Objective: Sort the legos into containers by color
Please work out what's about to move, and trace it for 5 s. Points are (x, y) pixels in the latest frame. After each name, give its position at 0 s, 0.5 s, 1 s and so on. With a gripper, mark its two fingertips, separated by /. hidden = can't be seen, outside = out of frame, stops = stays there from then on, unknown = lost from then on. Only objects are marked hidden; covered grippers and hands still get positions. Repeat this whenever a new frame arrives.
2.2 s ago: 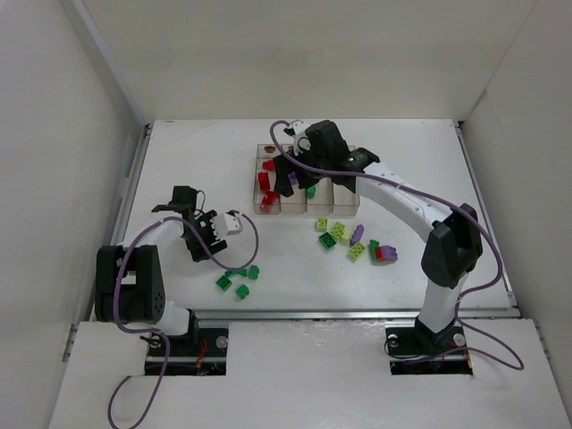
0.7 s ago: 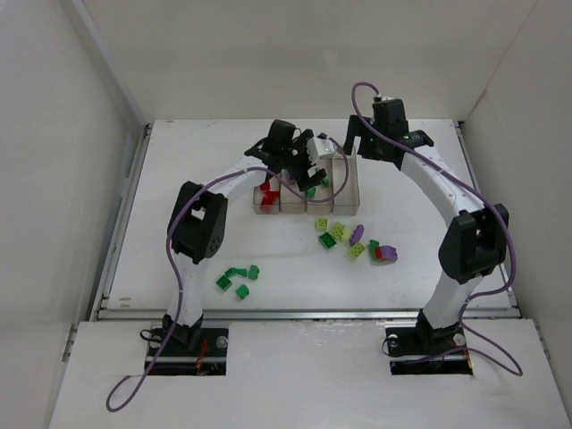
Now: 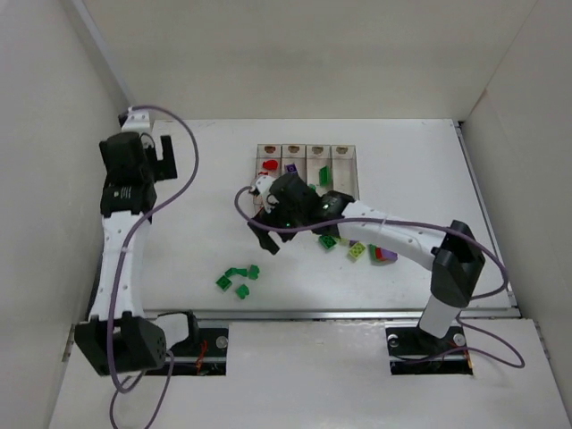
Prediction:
small green lego brick: (254, 272) hidden hidden hidden hidden (323, 182) (323, 193) stops
robot's left gripper: (127, 165)/(167, 162) (118, 203)/(156, 192) (116, 204)/(154, 192) (121, 203)/(158, 190) (125, 202)/(161, 190) (125, 203)/(161, 191) (125, 203)/(161, 191) (123, 202)/(159, 190) stops
robot's right gripper: (262, 244)/(281, 222) (257, 283)/(269, 260) (251, 277)/(259, 261) (250, 254)/(256, 246) (320, 156)/(330, 156) (308, 174)/(328, 173) (284, 199)/(308, 186) (248, 306)/(258, 280) (238, 294)/(253, 278) (239, 292)/(246, 284) (280, 196)/(290, 193)

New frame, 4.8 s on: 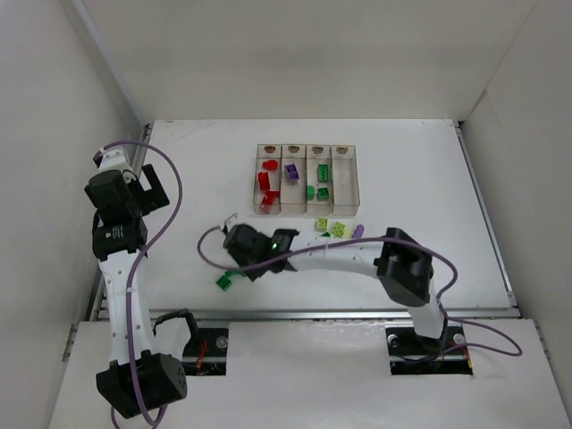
square green lego brick: (223, 282) (223, 282) (223, 282) (223, 282) (223, 282) (223, 282) (223, 284) (230, 264) hidden (287, 177) (305, 180)
robot's left gripper: (120, 202)/(157, 189) (119, 203)/(156, 191) (149, 203)/(185, 208) (221, 208)/(236, 237) (239, 262)/(244, 291) (223, 271)/(234, 300) (218, 273)/(228, 292) (224, 272)/(229, 280) (258, 222)/(264, 230) (280, 175)/(287, 184) (308, 168)/(313, 180)
robot's right gripper: (250, 268)/(258, 261) (319, 161)/(329, 161) (309, 181)/(329, 177) (312, 176)/(337, 172) (308, 192)/(333, 187) (308, 192)/(333, 187) (310, 194)/(335, 190) (310, 195)/(336, 191) (318, 174)/(345, 172) (307, 173)/(325, 167) (301, 170)/(311, 168)

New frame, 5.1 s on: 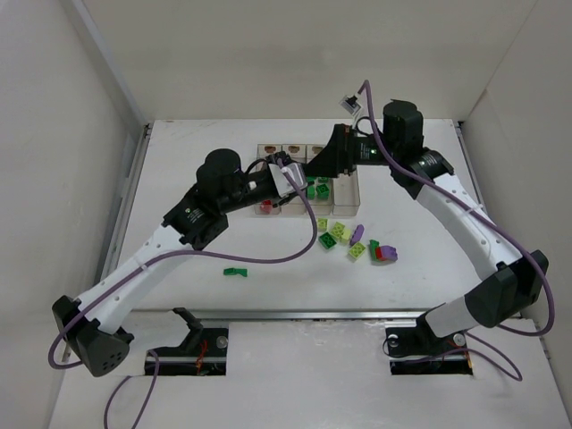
square green lego brick: (308, 181) (309, 181) (309, 180) (308, 178) (308, 175) (318, 174) (313, 184) stops
green sloped lego piece: (230, 272) (230, 272) (230, 272) (230, 272) (230, 272) hidden hidden hidden hidden hidden (243, 207)
robot's left gripper: (310, 168)/(314, 180) (308, 169)/(313, 181) (300, 155)/(316, 194) (275, 163)/(300, 197) (240, 196)/(267, 223) (237, 247)/(244, 281) (231, 264)/(229, 297) (225, 261)/(224, 286) (234, 263)/(233, 270) (234, 265)/(233, 269) (233, 220)/(234, 224)
robot's right gripper: (301, 171)/(309, 169) (302, 174)/(304, 174) (303, 175)/(305, 175) (299, 174)/(305, 175) (303, 165)/(312, 167) (314, 170)/(325, 171) (310, 169)/(329, 171) (309, 159)/(329, 160) (312, 170)/(332, 171) (313, 167)/(332, 168) (318, 173)/(338, 168)

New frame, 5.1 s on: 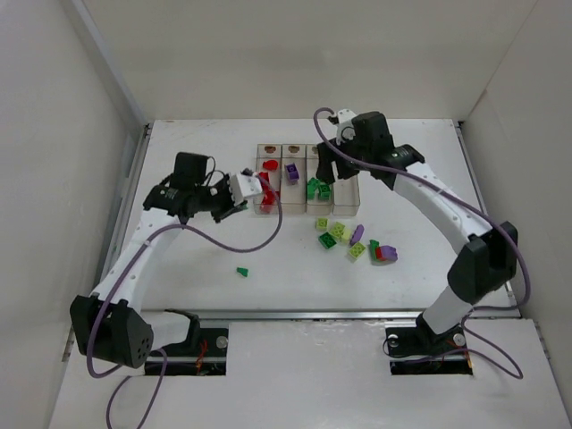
green sloped lego piece: (243, 207) (270, 190) (274, 187) (274, 188) (273, 186) (282, 166) hidden (324, 182) stops
robot's left gripper: (242, 204)/(243, 208) (268, 187)/(269, 191) (272, 184)/(274, 189) (273, 187)/(274, 191) (269, 180)/(275, 200) (240, 175)/(263, 204) (236, 211)/(248, 242) (246, 240)/(241, 273) (248, 258)/(243, 276) (253, 257)/(252, 262) (312, 162)/(314, 166)
robot's right gripper: (315, 175)/(335, 166) (283, 197)/(290, 182) (275, 199)/(279, 186) (273, 192)/(275, 185) (272, 188)/(273, 184) (289, 157)/(293, 155) (323, 169)/(327, 169) (312, 170)/(333, 169) (315, 157)/(336, 156) (322, 150)/(344, 150) (354, 138)/(379, 143)

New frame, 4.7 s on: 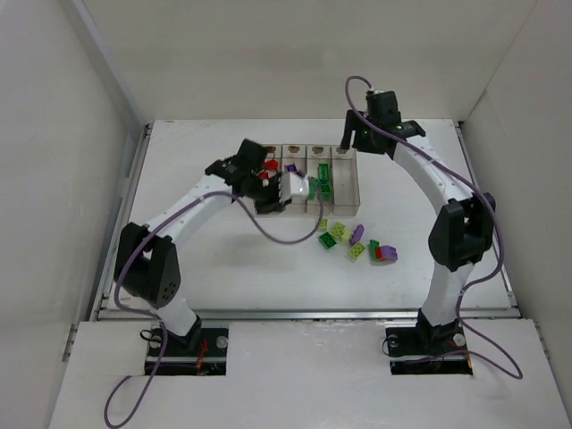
square green lego brick: (327, 240) (327, 240) (327, 240) (327, 240) (327, 240) (327, 240) (327, 240) (327, 240) (321, 243) hidden (324, 180)
robot's left gripper: (283, 205)/(283, 211) (315, 171)/(317, 174) (318, 158)/(332, 174) (292, 139)/(312, 155) (223, 196)/(248, 206) (230, 199)/(254, 212) stops
robot's right gripper: (341, 145)/(363, 148) (362, 135)/(387, 141) (368, 139)/(396, 147) (381, 181)/(410, 191) (381, 225)/(407, 242) (326, 235)/(353, 232) (314, 248)/(336, 238) (314, 249)/(335, 238) (317, 248)/(325, 243) (308, 177)/(318, 175) (309, 178)/(332, 176)

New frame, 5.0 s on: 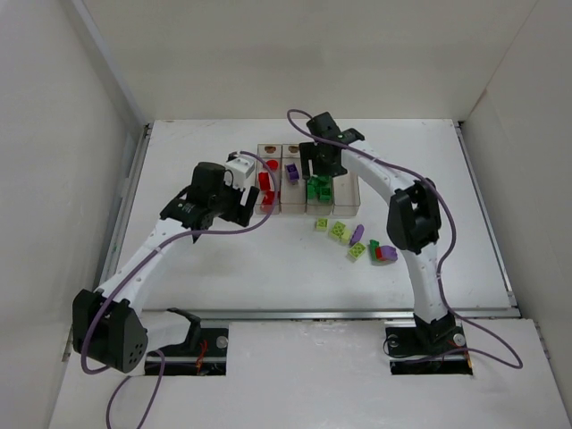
small lime lego brick: (322, 223) (322, 223) (322, 223) (322, 223) hidden hidden hidden (349, 193) hidden hidden hidden
robot's right gripper: (308, 178)/(332, 175) (320, 197)/(344, 192) (312, 216)/(331, 215) (314, 222)/(331, 222) (317, 224)/(323, 224) (310, 196)/(320, 195) (337, 183)/(346, 183) (334, 185)/(358, 185) (333, 217)/(347, 216) (331, 229)/(349, 228) (331, 228)/(340, 227)

